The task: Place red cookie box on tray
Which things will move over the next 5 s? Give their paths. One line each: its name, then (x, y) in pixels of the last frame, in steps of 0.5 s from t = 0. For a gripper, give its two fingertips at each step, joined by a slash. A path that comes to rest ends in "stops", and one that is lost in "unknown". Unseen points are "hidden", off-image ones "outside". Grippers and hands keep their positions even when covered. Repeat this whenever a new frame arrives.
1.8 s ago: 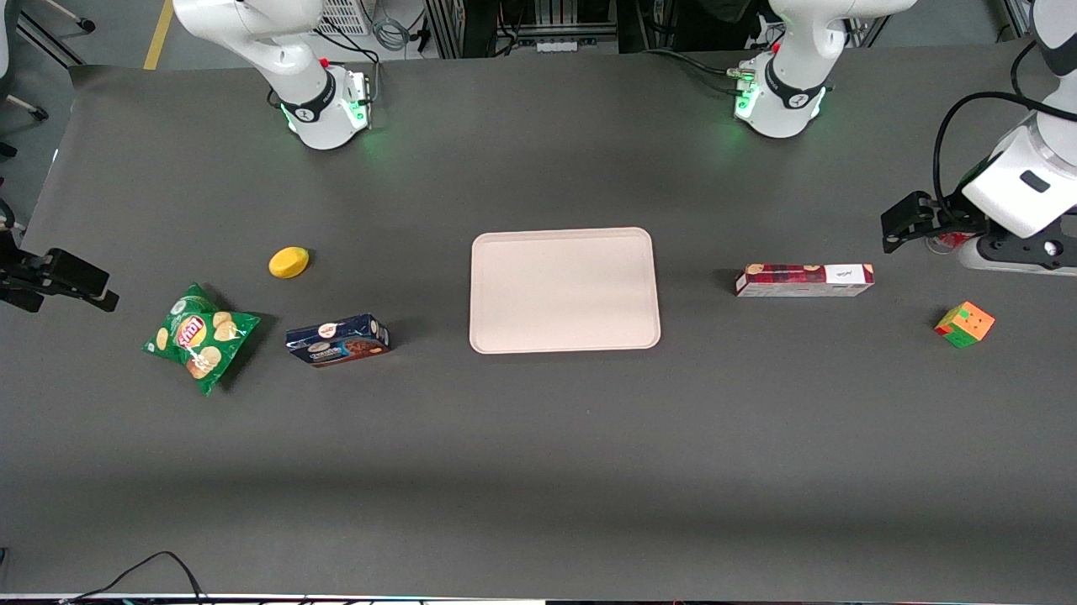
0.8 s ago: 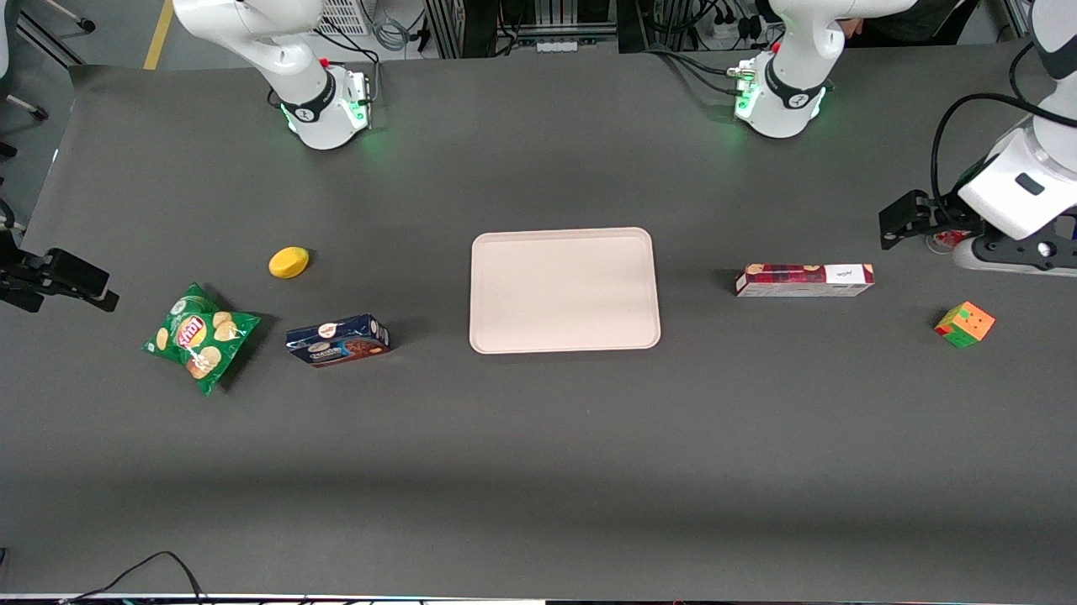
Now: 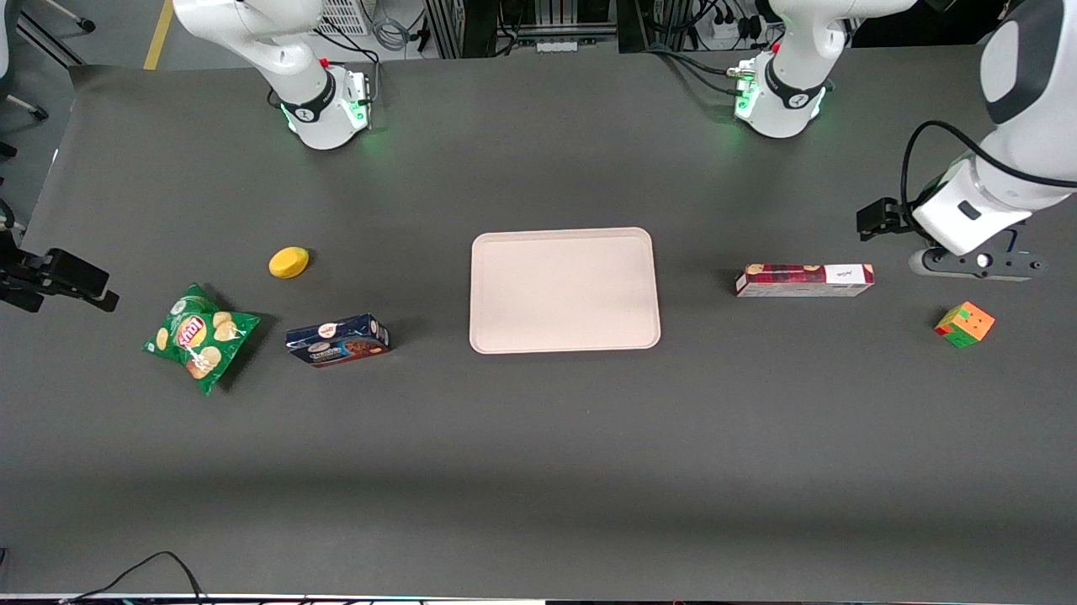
red cookie box: (804, 281) (804, 281) (804, 281) (804, 281) (804, 281) (804, 281) (804, 281) (804, 281) (804, 281) (804, 287) (834, 301)
gripper: (865, 234)/(931, 237) (852, 220)/(909, 236) (871, 226)/(910, 269) (866, 233)/(883, 279) (840, 234)/(853, 278) (821, 258)/(830, 301) (813, 262)/(819, 304) (809, 255)/(815, 297) (804, 255)/(810, 294) (803, 276)/(805, 287) (825, 298)/(826, 309)

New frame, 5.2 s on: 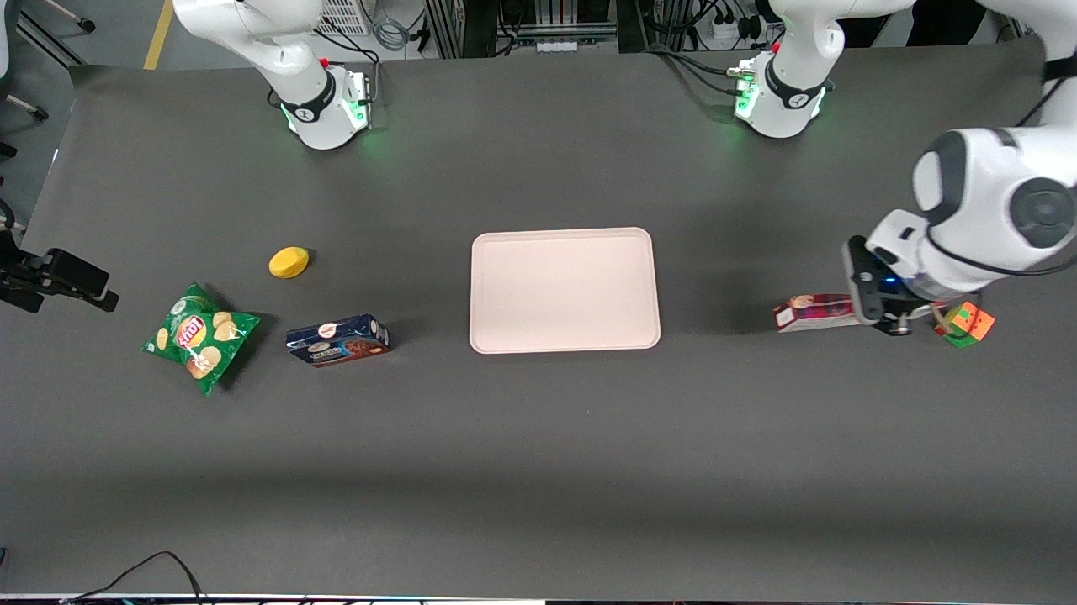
red cookie box: (855, 309) (874, 299) (822, 290) (700, 270) (638, 260) (632, 285) (625, 296) (619, 288) stops
gripper: (859, 302)/(861, 314) (906, 288)/(910, 302) (833, 276)/(843, 287) (693, 239)/(706, 243) (629, 244)/(641, 244) (627, 282)/(638, 282) (617, 292)/(627, 292) (611, 282)/(621, 282) (605, 281)/(633, 281) (611, 288)/(657, 285) (655, 262)/(712, 265)

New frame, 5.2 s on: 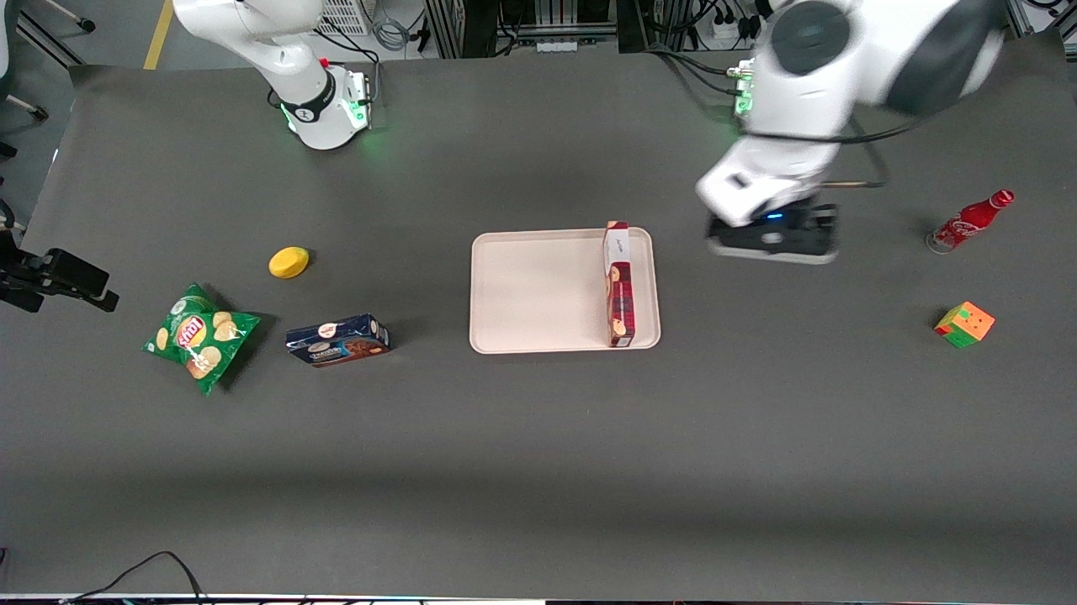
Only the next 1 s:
gripper: (733, 252)/(799, 257) (835, 249)/(903, 253) (843, 234)/(912, 238)

